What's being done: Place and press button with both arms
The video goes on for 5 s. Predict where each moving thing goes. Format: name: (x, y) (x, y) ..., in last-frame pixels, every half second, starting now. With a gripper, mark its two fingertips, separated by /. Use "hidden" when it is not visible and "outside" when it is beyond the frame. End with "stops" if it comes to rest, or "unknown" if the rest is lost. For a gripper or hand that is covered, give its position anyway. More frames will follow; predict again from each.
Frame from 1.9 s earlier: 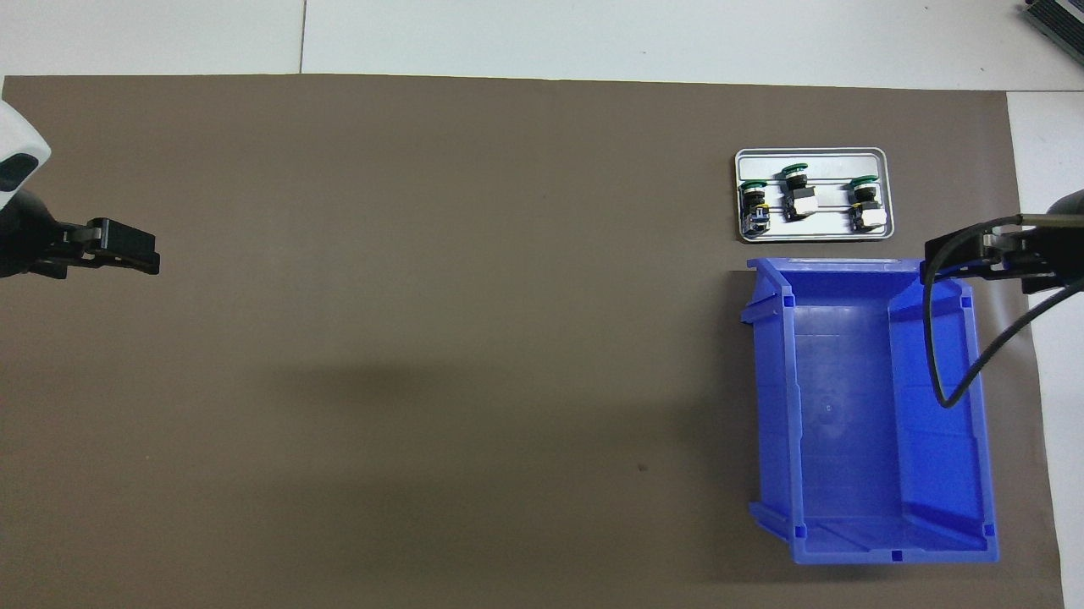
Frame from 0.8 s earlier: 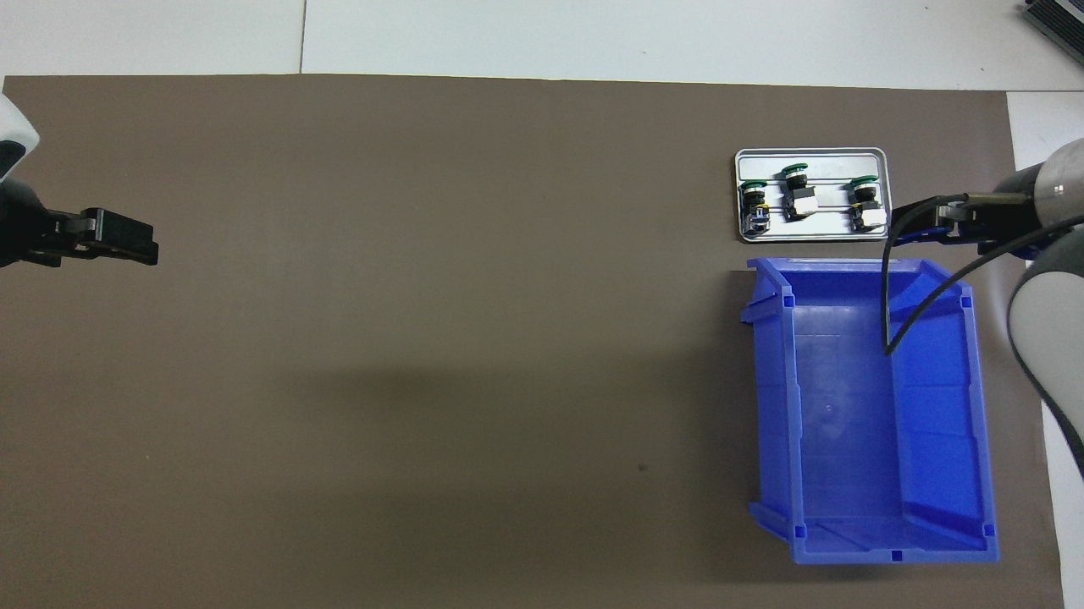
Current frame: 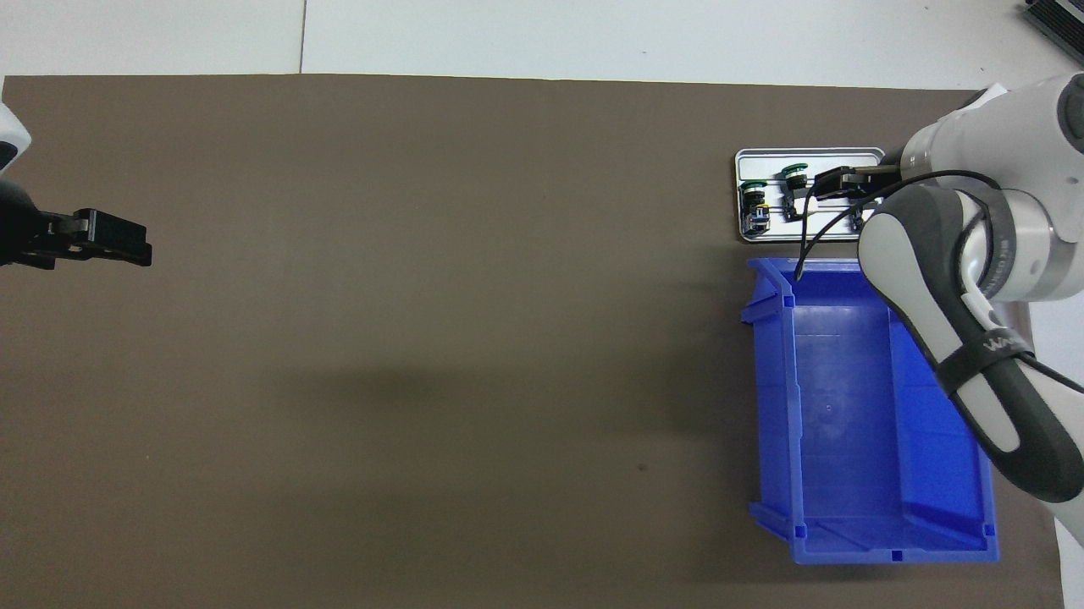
green push button switch: (798, 191) (798, 191) (798, 191) (799, 180) (800, 177) (764, 188) hidden (494, 307) (460, 309) (454, 315) hidden
robot's right gripper: (864, 192)/(806, 192) (840, 201)/(791, 204) (826, 203)/(782, 208) (810, 192)/(786, 191) (828, 198)/(801, 189) (709, 227)/(687, 207) (565, 284)/(553, 255) (472, 332)/(468, 303) (438, 328)/(438, 300) (433, 332)/(435, 306) (438, 333)/(445, 282)

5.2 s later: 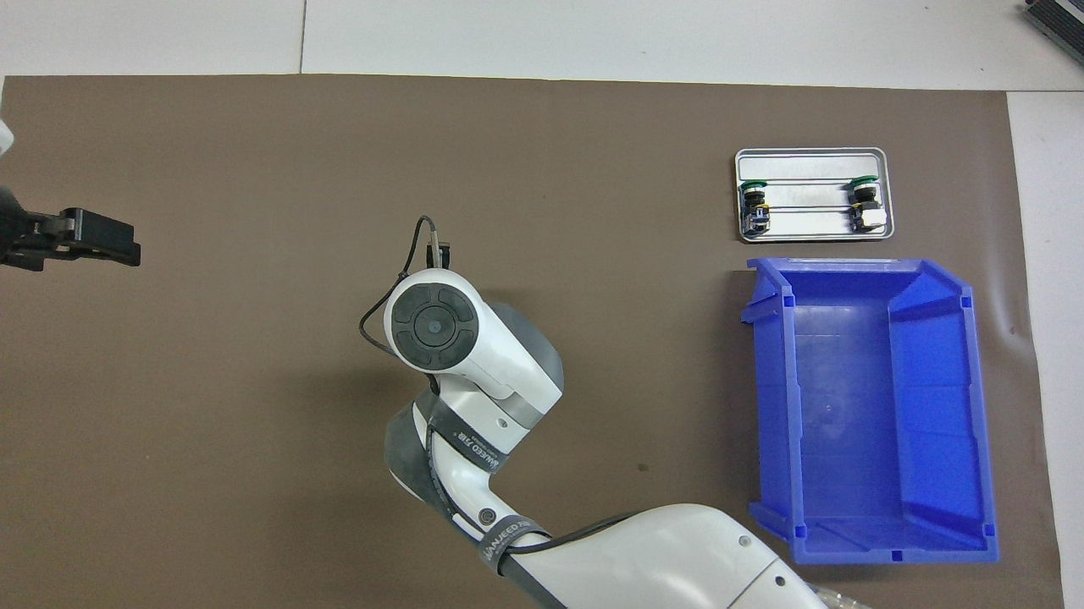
robot's left gripper: (128, 253)/(36, 258) (131, 253)/(38, 258) (213, 262)/(122, 250) (263, 288)/(213, 224) (334, 338)/(317, 263) (399, 331)/(390, 261) (431, 319)/(423, 261) (476, 323)/(466, 271) (480, 330)/(472, 278) (473, 345)/(466, 295) (469, 351)/(463, 306)
robot's right gripper: (434, 330)/(436, 268) (527, 327)/(504, 264) (698, 307)/(647, 259) (893, 286)/(818, 265) (1019, 256)/(928, 240) (1032, 256)/(938, 247) (1034, 266)/(940, 261) (1029, 275)/(939, 271) stops

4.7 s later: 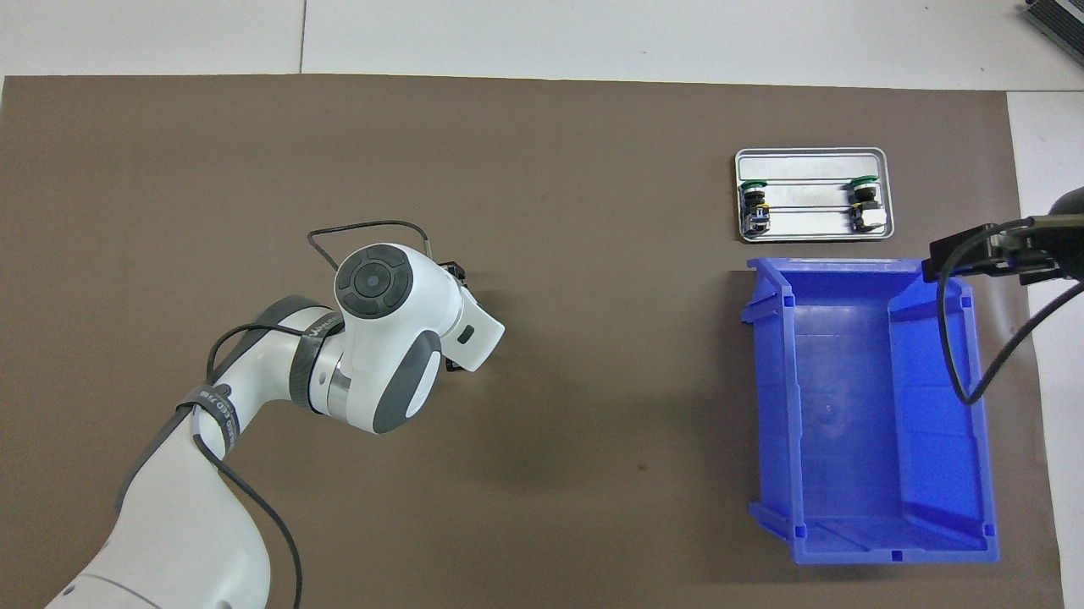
green push button switch: hidden (456, 316) hidden hidden hidden (425, 261) (402, 253) (400, 240) (407, 260) (418, 283) (430, 306)
robot's left gripper: (470, 352)/(464, 303) (469, 348)/(464, 306) (470, 343)/(465, 306) (469, 335)/(467, 312) (465, 324)/(462, 301) (443, 282)/(437, 257) (416, 268)/(409, 244) (407, 250)/(401, 226) (420, 274)/(413, 250) (435, 304)/(428, 280) (444, 318)/(437, 294)

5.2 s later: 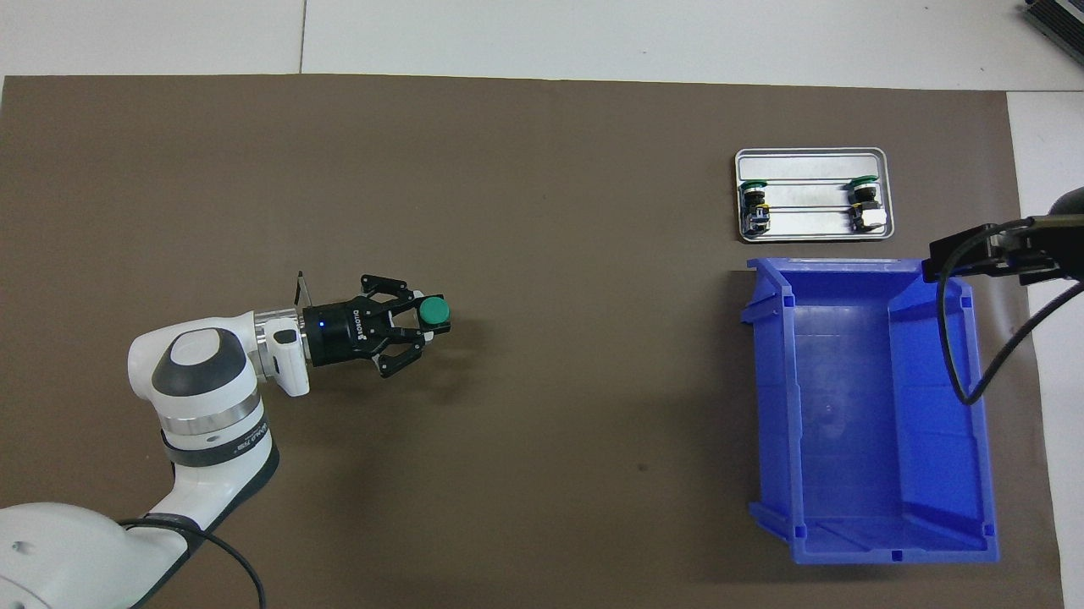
green push button switch: (434, 313) (440, 330) (447, 336) (448, 345) (449, 348) (447, 358) stops
robot's left gripper: (449, 322)/(442, 298) (453, 335)/(447, 311) (460, 349)/(455, 324) (459, 351)/(454, 326) (461, 356)/(456, 332) (460, 366)/(454, 328) (453, 374)/(443, 320) (450, 378)/(439, 322) (415, 360)/(403, 304) (335, 311)/(325, 256) (235, 242)/(222, 193)

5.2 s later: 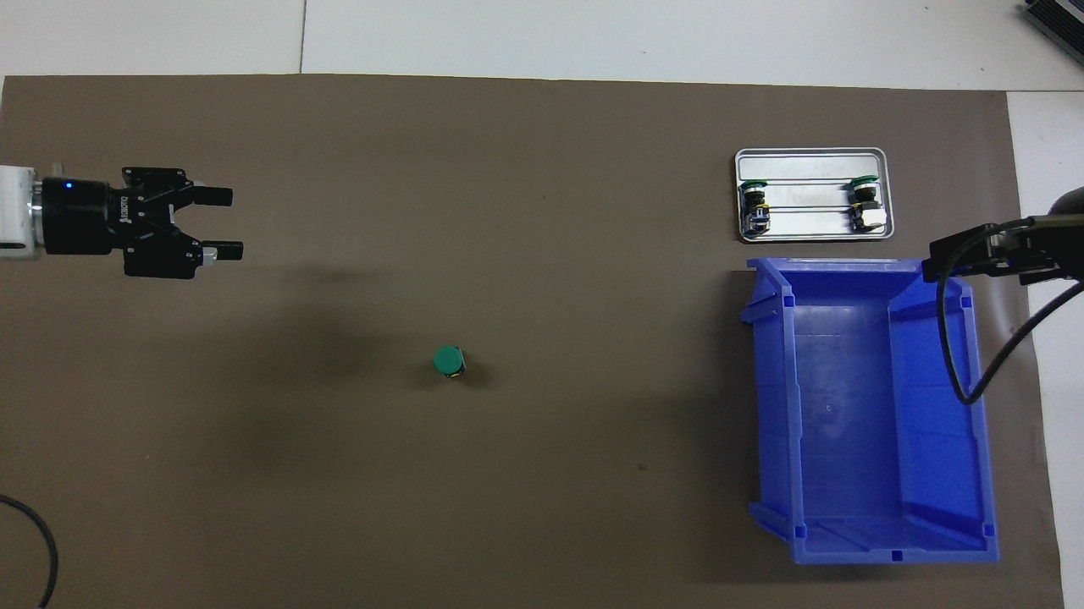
robot's left gripper: (235, 236)/(213, 188) (242, 267)/(168, 232) (128, 278)/(45, 270) (177, 285)/(134, 287) (342, 305)/(341, 305) (416, 323)/(416, 323) (441, 340)/(440, 340) (446, 351)/(445, 351) (446, 349)/(445, 349) (392, 307)/(391, 307) (184, 267)/(183, 267)
robot's right gripper: (1021, 274)/(930, 272) (1021, 274)/(930, 272) (1021, 274)/(930, 272) (1021, 274)/(930, 272) (1021, 274)/(930, 272) (1021, 274)/(930, 272) (1021, 274)/(930, 272) (1021, 274)/(930, 272) (1021, 274)/(931, 272) (1022, 282)/(932, 280) (908, 275)/(820, 273)

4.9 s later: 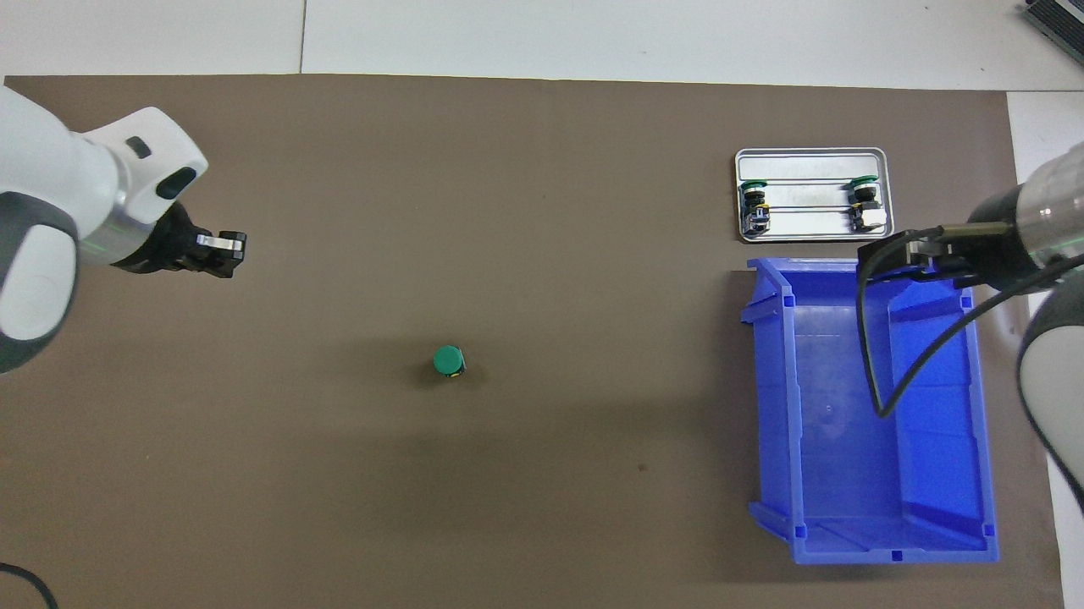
green push button switch: (449, 360) (449, 360) (449, 360) hidden hidden hidden hidden hidden hidden hidden (832, 276)
robot's left gripper: (202, 266)/(201, 266) (148, 264)/(136, 263) (181, 264)/(103, 261) (192, 266)/(107, 263) (191, 270)/(105, 267) (184, 253)/(98, 251) (171, 240)/(84, 239) (163, 248)/(72, 246) (148, 252)/(53, 249) (145, 252)/(49, 249) (134, 256)/(38, 255)
robot's right gripper: (928, 276)/(839, 274) (741, 298)/(658, 293) (576, 324)/(505, 319) (501, 344)/(438, 343) (478, 334)/(421, 338) (465, 353)/(413, 360) (453, 353)/(431, 357) (511, 290)/(487, 289) (645, 244)/(621, 237) (786, 248)/(761, 237) (870, 286)/(845, 281)

